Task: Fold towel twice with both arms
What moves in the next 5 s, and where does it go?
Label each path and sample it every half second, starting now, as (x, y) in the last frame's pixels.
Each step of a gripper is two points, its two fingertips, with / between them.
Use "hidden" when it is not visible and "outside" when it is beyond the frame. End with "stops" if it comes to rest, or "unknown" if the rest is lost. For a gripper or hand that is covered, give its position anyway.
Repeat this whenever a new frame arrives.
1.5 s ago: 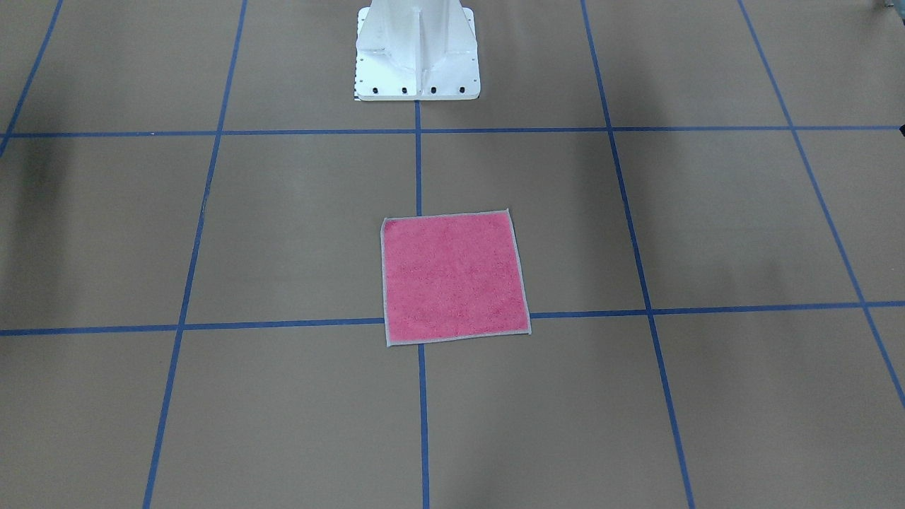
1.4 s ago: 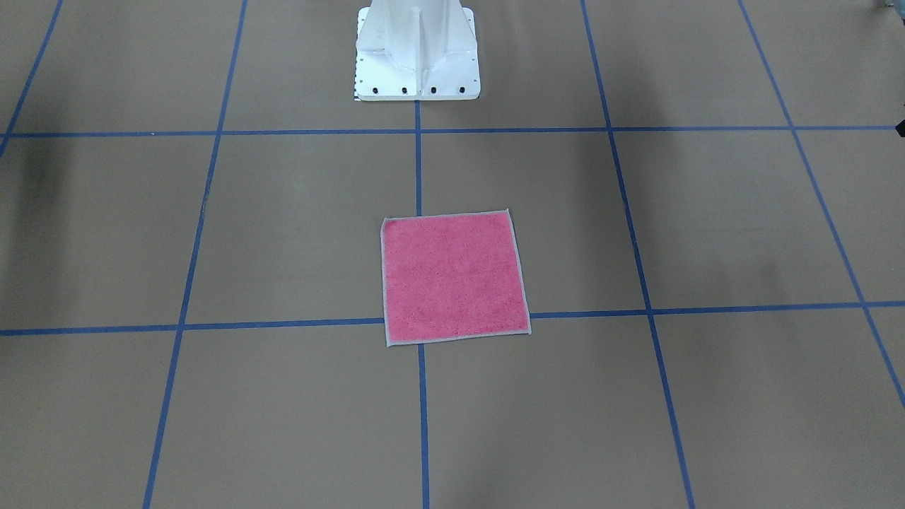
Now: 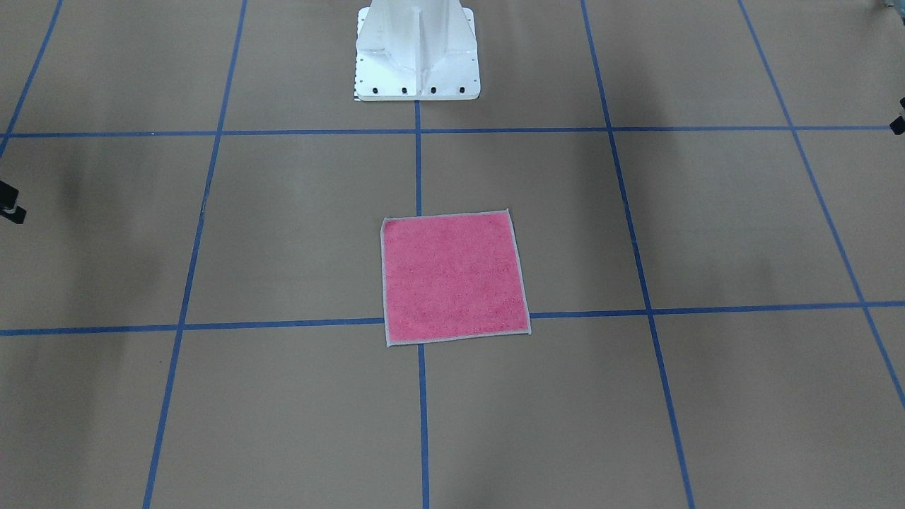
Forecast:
robot's right gripper: (22, 218)/outside (152, 217)/(101, 212) (267, 207)/(222, 195) (327, 198)/(284, 184) (357, 210)/(316, 195) (387, 229)/(351, 211) (393, 234)/(361, 214) (399, 238)/(370, 218) (400, 238)/(375, 219) (401, 234)/(382, 219) (401, 228)/(389, 219)

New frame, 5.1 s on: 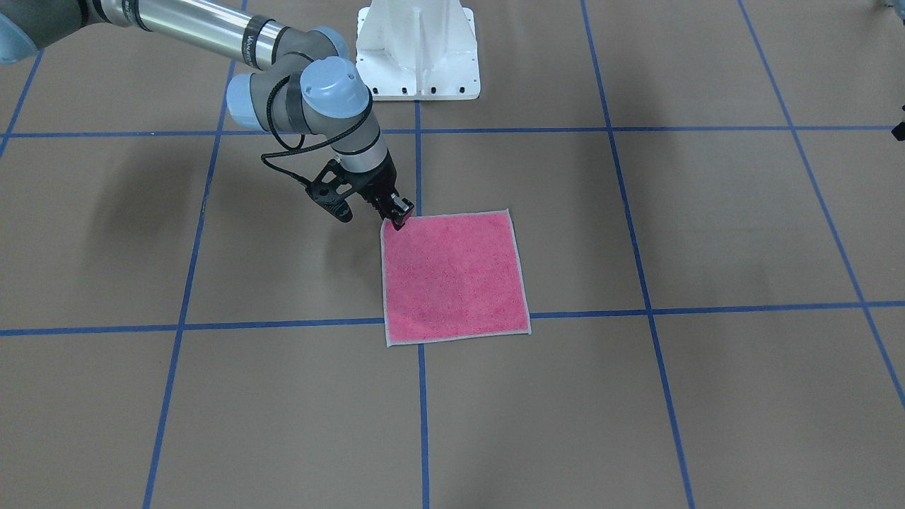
pink and grey towel: (452, 277) (452, 277) (452, 277) (452, 277) (452, 277) (445, 273) (432, 265) (422, 257) (418, 249) stops
robot's left gripper: outside/(895, 137) outside/(896, 137) outside/(896, 137) outside/(896, 137) outside/(895, 137) outside/(888, 142) (902, 151)/(860, 158) (801, 174)/(764, 181) (674, 178)/(643, 191) (559, 169)/(530, 181) (511, 155)/(479, 164)
robot's right gripper: (401, 227)/(389, 219) (397, 227)/(386, 219) (392, 224)/(383, 217) (392, 223)/(383, 216) (388, 219)/(388, 218) (380, 215)/(380, 215) (358, 215)/(358, 215) (351, 201)/(351, 201) (358, 184)/(358, 184) stops

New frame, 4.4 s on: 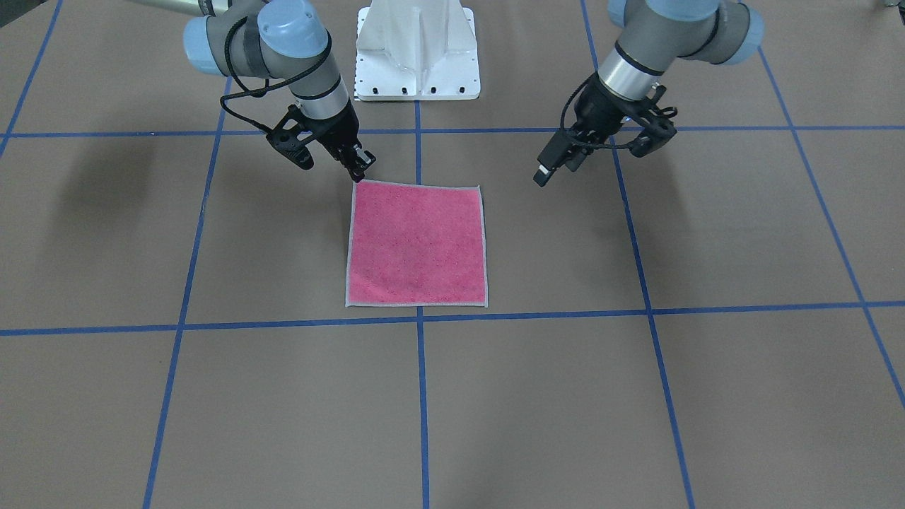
robot's left gripper: (570, 171)/(541, 184) (515, 155)/(484, 164) (498, 167)/(466, 177) (488, 176)/(468, 183) (487, 180)/(470, 186) (483, 181)/(469, 186) (480, 183)/(468, 188) (477, 185)/(470, 187) (471, 184)/(471, 184) (463, 181)/(462, 181) (476, 204)/(476, 204)
robot's right gripper: (360, 179)/(360, 179) (359, 179)/(359, 179) (359, 179)/(359, 179) (359, 178)/(359, 178) (359, 179)/(359, 179) (358, 179)/(358, 179) (357, 180)/(357, 179) (357, 180)/(357, 180) (357, 181)/(356, 181) (352, 185)/(352, 185) (345, 206)/(345, 206)

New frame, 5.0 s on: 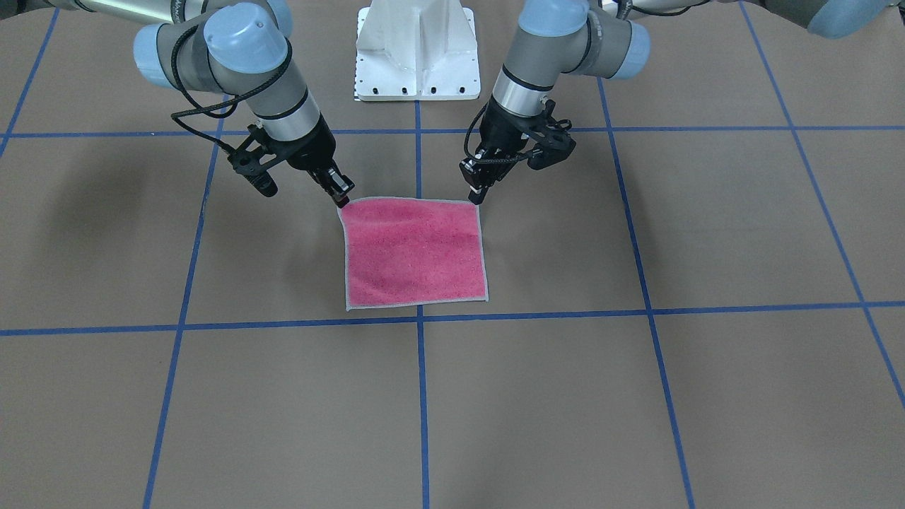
pink and grey towel: (414, 252) (416, 260) (417, 268) stops
robot's left gripper: (475, 203)/(475, 203) (479, 230)/(479, 230) (476, 249)/(476, 249) (482, 261)/(482, 261) (487, 267)/(487, 267) (488, 271)/(487, 271) (486, 272)/(481, 276) (502, 262)/(471, 283) stops
robot's right gripper: (345, 205)/(344, 205) (349, 234)/(349, 234) (354, 247)/(354, 247) (358, 259)/(358, 259) (355, 266)/(355, 266) (354, 269)/(354, 269) (353, 279)/(347, 273) (366, 290)/(339, 261) (368, 267)/(342, 237) (360, 264)/(346, 242) (357, 264)/(346, 245)

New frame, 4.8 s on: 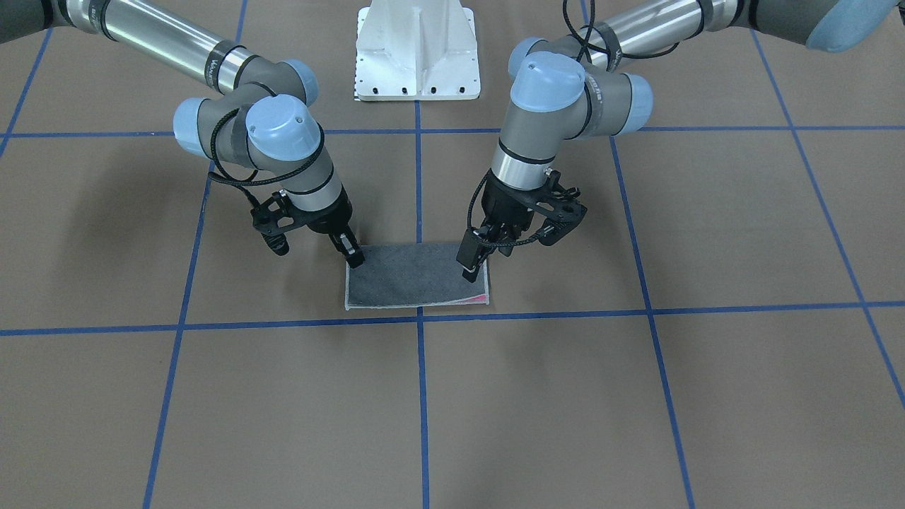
pink and grey towel: (417, 274) (418, 274) (418, 274) (415, 255) (409, 230) (411, 218) (414, 209) stops
robot's left gripper: (503, 256)/(470, 279) (502, 255)/(469, 278) (501, 255)/(468, 278) (501, 246)/(467, 268) (505, 242)/(472, 264) (508, 242)/(475, 264) (518, 232)/(485, 253) (504, 208)/(475, 227) (493, 207)/(467, 222) (487, 215)/(463, 226) (485, 218)/(462, 228)
robot's right gripper: (358, 265)/(345, 244) (354, 255)/(351, 251) (356, 252)/(356, 251) (357, 222)/(357, 222) (382, 173)/(382, 172) (398, 151)/(397, 150) (406, 147)/(398, 138) (406, 165)/(381, 136) (394, 186)/(368, 157) (387, 200)/(362, 171) (393, 229)/(365, 202)

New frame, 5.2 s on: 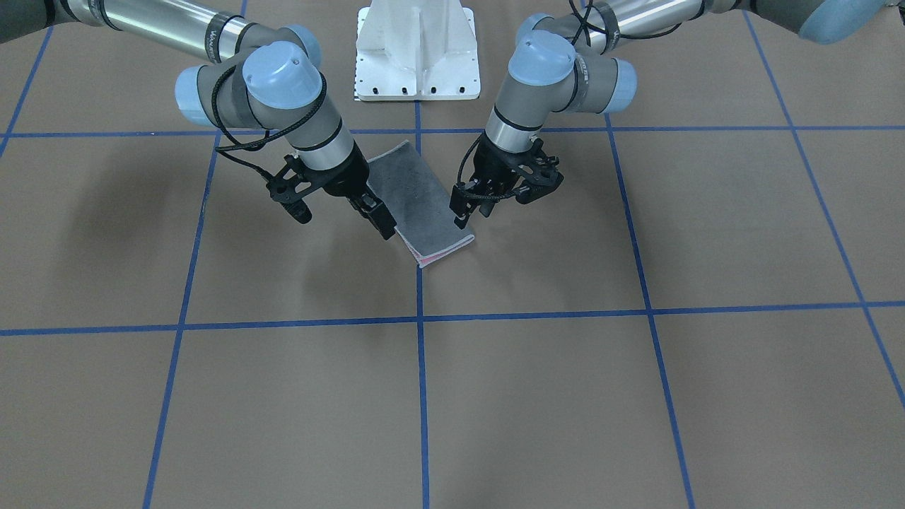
robot's left gripper: (482, 216)/(459, 226) (457, 187)/(436, 197) (436, 154)/(416, 163) (428, 146)/(409, 154) (423, 148)/(406, 157) (421, 151)/(406, 160) (418, 148)/(405, 156) (414, 142)/(402, 149) (413, 140)/(402, 147) stops
robot's right gripper: (390, 236)/(362, 208) (375, 254)/(347, 226) (366, 265)/(338, 236) (365, 267)/(337, 238) (360, 270)/(332, 240) stops

